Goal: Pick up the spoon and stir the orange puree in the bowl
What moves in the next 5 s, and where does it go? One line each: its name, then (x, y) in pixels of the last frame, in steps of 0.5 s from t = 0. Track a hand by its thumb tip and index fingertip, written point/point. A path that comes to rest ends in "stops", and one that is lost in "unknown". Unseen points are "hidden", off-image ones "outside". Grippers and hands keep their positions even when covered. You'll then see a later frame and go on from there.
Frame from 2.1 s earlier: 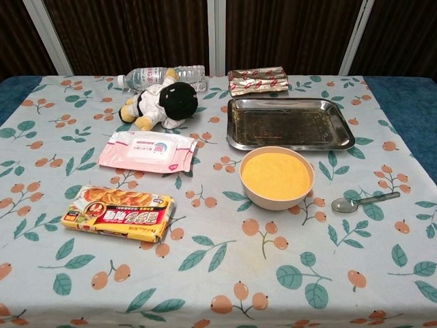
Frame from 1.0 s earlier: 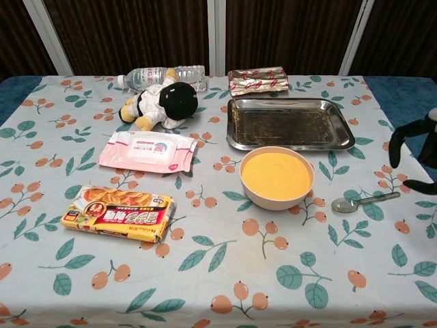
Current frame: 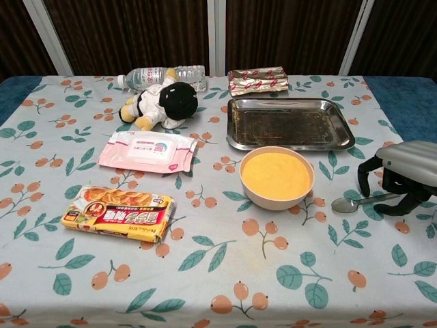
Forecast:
clear plastic spoon: (363, 202) (359, 198) (323, 156) (284, 156) (272, 166) (272, 166) (272, 166) (279, 158) (292, 145) (289, 151) (279, 159)
five-fingered robot hand: (375, 208)/(366, 195) (368, 197)/(363, 190) (331, 156)/(328, 149) (297, 152)/(292, 146) (293, 158)/(283, 151) (293, 163)/(282, 155) (291, 161)/(283, 155) (296, 149)/(290, 146) (306, 130)/(300, 128) (299, 133)/(291, 132) (290, 144)/(282, 142)

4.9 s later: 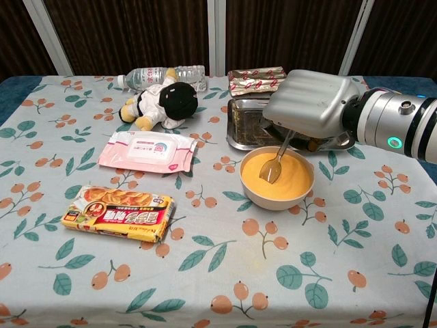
clear plastic spoon: (279, 157) (279, 165) (290, 135) (281, 146) (274, 167) (278, 160) (281, 146) (283, 136) (275, 142) (283, 135) (291, 99)
five-fingered robot hand: (291, 142)/(283, 140) (288, 153)/(281, 151) (300, 117)/(292, 116) (288, 124)/(279, 123) (284, 152)/(274, 148) (289, 145)/(281, 142) (294, 128)/(287, 127) (290, 116)/(279, 114) (283, 123)/(273, 120) (290, 118)/(279, 116) (307, 86)/(299, 82)

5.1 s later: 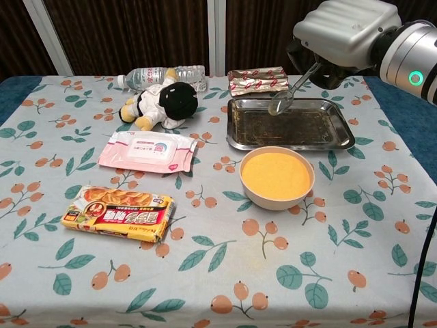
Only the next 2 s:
clear plastic spoon: (292, 91) (296, 113) (294, 135) stops
five-fingered robot hand: (311, 78)/(303, 74) (312, 106)/(304, 96) (325, 125)/(313, 104) (345, 115)/(335, 92) outside

